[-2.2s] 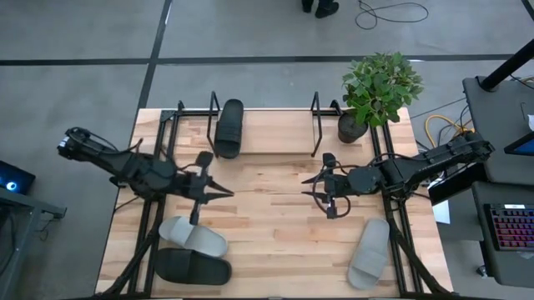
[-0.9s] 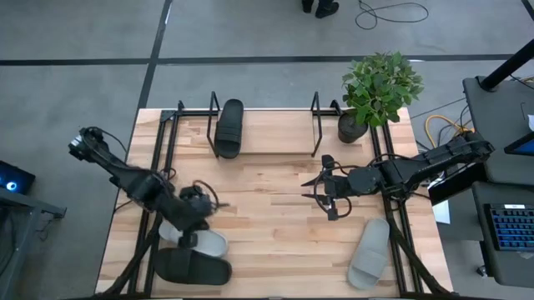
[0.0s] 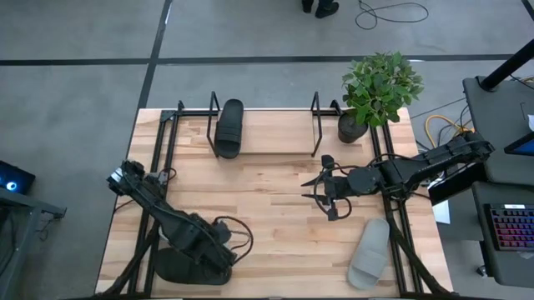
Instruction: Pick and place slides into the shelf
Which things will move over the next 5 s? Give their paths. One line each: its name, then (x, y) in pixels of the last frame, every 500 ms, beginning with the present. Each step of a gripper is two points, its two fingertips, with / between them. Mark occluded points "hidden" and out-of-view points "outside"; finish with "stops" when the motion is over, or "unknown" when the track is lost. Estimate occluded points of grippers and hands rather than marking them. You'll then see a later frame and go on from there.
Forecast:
black slide sandal: (193, 267) (193, 267) (193, 267) (192, 267) (191, 267) (196, 267) (209, 267) (223, 266) (235, 263) (244, 257) (245, 255)
light gray slide sandal: (193, 236) (193, 236) (193, 236) (193, 236) (193, 235) (195, 233) (201, 230) (207, 226) stops
robot's left gripper: (204, 255)/(204, 255) (191, 265)/(198, 273) (184, 261)/(193, 268) (178, 257)/(186, 264) (181, 255)/(185, 259) (185, 259)/(185, 260) (207, 247)/(207, 247) (220, 249)/(220, 249) (236, 243)/(236, 243) (249, 234)/(249, 234) (251, 233)/(251, 233)
robot's right gripper: (302, 194)/(301, 187) (302, 194)/(301, 186) (302, 194)/(301, 186) (302, 194)/(301, 186) (302, 194)/(301, 186) (302, 194)/(301, 186) (302, 194)/(301, 186) (305, 190)/(305, 182) (306, 196)/(305, 188) (320, 237)/(314, 231) (298, 239)/(289, 227)

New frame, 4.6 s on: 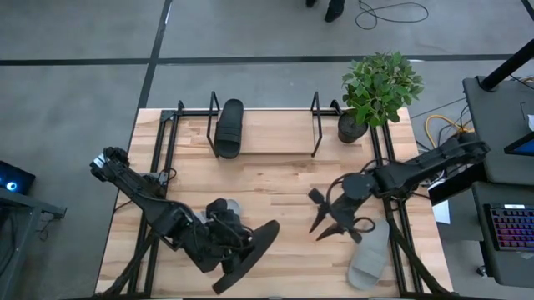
black slide sandal: (245, 256) (245, 255) (245, 255) (248, 252) (249, 251) (247, 252) (246, 244) (243, 223) (257, 182) (264, 159) (264, 163)
robot's left gripper: (250, 234)/(250, 234) (251, 233)/(251, 233) (252, 233)/(252, 233) (254, 231)/(254, 231) (257, 226)/(257, 226) (259, 227)/(259, 227) (258, 222)/(259, 231) (246, 204)/(248, 220) (236, 185)/(240, 201) (231, 172)/(238, 187) (240, 178)/(242, 190)
robot's right gripper: (315, 239)/(309, 233) (294, 238)/(284, 225) (285, 235)/(276, 220) (281, 236)/(273, 221) (279, 232)/(274, 223) (277, 229)/(276, 226) (276, 227)/(275, 225) (275, 218)/(274, 215) (283, 178)/(283, 176) (293, 164)/(294, 162) (291, 171)/(292, 169)

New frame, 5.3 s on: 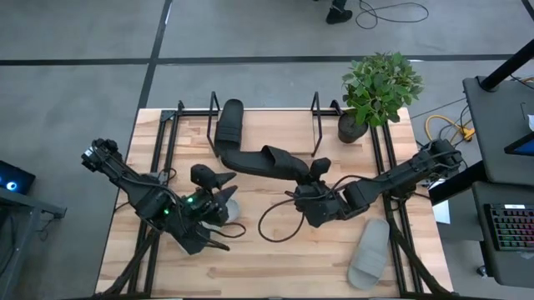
black slide sandal: (266, 163) (266, 164) (266, 164) (267, 162) (268, 151) (271, 167) (284, 198) (284, 222) (278, 253) (287, 233) (295, 210)
robot's left gripper: (236, 174)/(237, 185) (235, 161)/(235, 171) (237, 152)/(236, 163) (237, 159)/(237, 162) (236, 154)/(236, 157) (239, 168)/(239, 170) (251, 191)/(250, 194) (253, 206)/(252, 209) (256, 229)/(255, 231) (262, 210)/(261, 212) (267, 189)/(265, 191)
robot's right gripper: (293, 171)/(294, 169) (293, 171)/(294, 169) (294, 172)/(294, 169) (294, 171)/(295, 169) (304, 175)/(310, 166) (324, 197)/(329, 185) (330, 210)/(333, 198) (342, 229)/(343, 218) (343, 257)/(341, 246) (345, 266)/(342, 256) (339, 246)/(339, 235)

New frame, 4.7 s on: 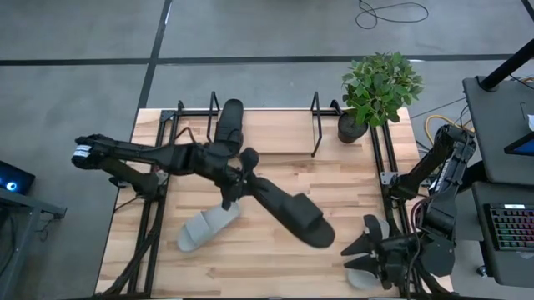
black slide sandal: (295, 212) (295, 209) (296, 207) (296, 204) (296, 200) (297, 197) (297, 196) (297, 196) (297, 196) (298, 193) (300, 183)
robot's left gripper: (266, 192)/(265, 195) (267, 187)/(266, 190) (267, 187)/(266, 190) (268, 187)/(267, 189) (268, 183)/(267, 186) (267, 179)/(266, 182) (267, 180)/(266, 182) (268, 179)/(267, 182) (268, 180)/(267, 182) (269, 174)/(267, 180) (261, 141)/(264, 159)
robot's right gripper: (344, 264)/(341, 254) (339, 248)/(339, 234) (330, 237)/(331, 222) (330, 230)/(333, 214) (333, 228)/(337, 212) (337, 234)/(340, 218) (331, 224)/(334, 209) (319, 215)/(322, 200) (320, 211)/(320, 209) (320, 206)/(320, 205) (321, 202)/(321, 200)

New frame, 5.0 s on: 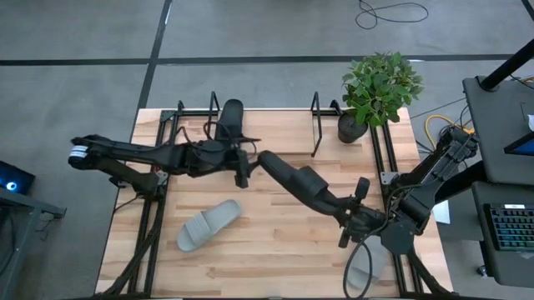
black slide sandal: (300, 183) (300, 167) (285, 155) (274, 150) (269, 142) (262, 141) (260, 137) (258, 135) stops
robot's left gripper: (261, 141)/(264, 159) (242, 139)/(249, 157) (232, 143)/(238, 160) (227, 144)/(231, 161) (223, 146)/(227, 164) stops
robot's right gripper: (321, 202)/(321, 200) (315, 185)/(316, 184) (294, 175)/(294, 174) (279, 171)/(279, 170) (271, 161)/(272, 160) (265, 157)/(265, 156) (261, 155)/(261, 155) (259, 150)/(260, 150) stops

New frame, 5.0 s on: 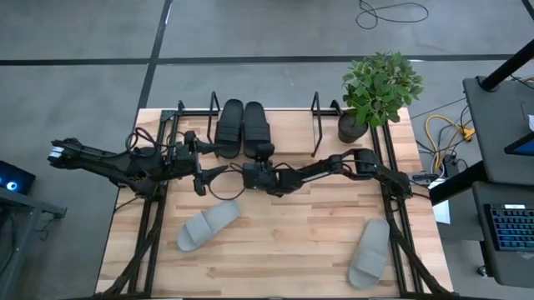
robot's right gripper: (256, 148)/(257, 147) (257, 147)/(257, 146) (254, 149)/(254, 148) (250, 153)/(250, 150) (248, 159)/(249, 154) (249, 164)/(249, 155) (248, 166)/(249, 156) (245, 166)/(246, 156) (241, 171)/(242, 161) (245, 151)/(247, 143) (253, 145)/(253, 145)

